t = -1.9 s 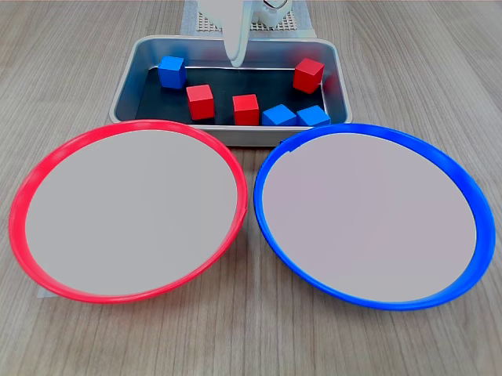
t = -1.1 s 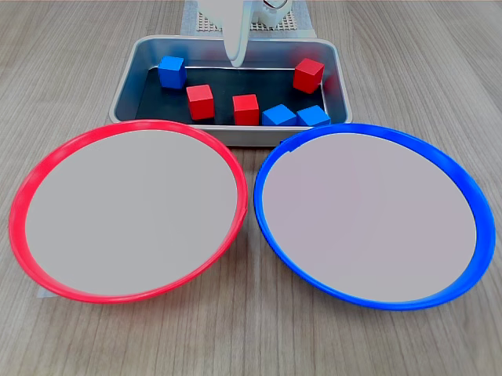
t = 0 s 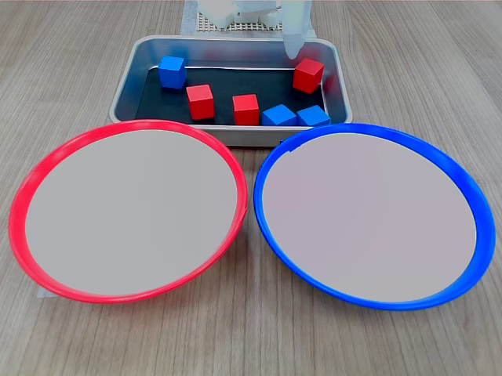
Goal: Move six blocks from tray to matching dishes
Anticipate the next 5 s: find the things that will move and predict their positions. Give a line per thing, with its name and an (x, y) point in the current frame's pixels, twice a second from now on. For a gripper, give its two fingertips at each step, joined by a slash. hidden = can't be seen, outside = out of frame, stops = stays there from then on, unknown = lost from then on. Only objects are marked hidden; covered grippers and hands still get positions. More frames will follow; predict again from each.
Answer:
red cube: (308, 76) (308, 77) (254, 93) (164, 119) (155, 160) (146, 201) (136, 242) (136, 242) (136, 248) stops
red cube: (200, 102) (200, 102) (200, 102) (200, 102) (204, 99) (208, 97) (213, 95) (161, 155) (161, 219) stops
blue cube: (172, 72) (172, 72) (172, 72) (172, 72) (172, 72) (172, 72) (172, 72) (172, 72) (172, 72) (172, 72) (198, 75)
white robot gripper: (292, 59)/(291, 50) (300, 79)/(301, 65) (243, 104)/(257, 86) (144, 132)/(177, 110) (166, 125)/(188, 104) (188, 118)/(199, 98) (210, 111)/(210, 92) (146, 172)/(159, 147) (155, 57)/(158, 52) (172, 74)/(174, 63) (193, 84)/(197, 69)

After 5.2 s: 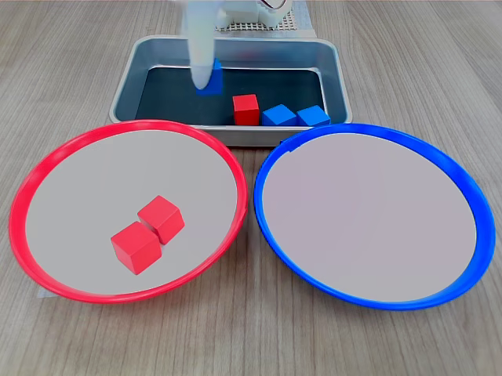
red cube: (246, 110) (246, 110) (246, 110) (246, 110) (245, 111) (245, 111) (245, 111) (245, 111) (245, 111) (243, 99) (156, 133)
blue cube: (208, 77) (363, 182) (374, 236) (374, 236) (374, 236) (374, 236) (370, 242) (362, 253) stops
blue cube: (279, 121) (279, 121) (279, 121) (279, 121) (278, 119) (325, 125) (364, 162) (377, 216) (380, 227) stops
white robot gripper: (201, 89)/(206, 72) (355, 167)/(336, 142) (306, 103)/(293, 93) (285, 105)/(263, 91) (283, 124)/(264, 108) (328, 133)/(311, 115) (313, 116)/(302, 101) (235, 85)/(235, 74) (238, 112)/(239, 93) (240, 112)/(243, 93) (138, 146)/(161, 123)

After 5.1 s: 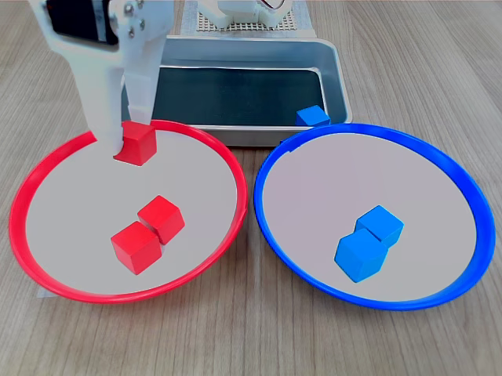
red cube: (134, 143) (104, 238) stops
blue cube: (380, 227) (380, 227) (380, 227) (380, 227) (380, 227) (380, 227) (381, 229) (389, 237) stops
blue cube: (312, 121) (312, 121) (312, 121) (312, 121) (312, 121) (313, 109) (337, 102) (344, 213) (345, 214) stops
white robot gripper: (112, 155)/(141, 131) (175, 111)/(189, 97) (297, 97)/(289, 84) (322, 124)/(301, 103) (318, 123)/(298, 103) (321, 123)/(302, 101) (350, 100)/(326, 79) (365, 147)/(322, 135) (322, 116)/(295, 110) (278, 85)/(268, 86) (244, 60)/(247, 67)

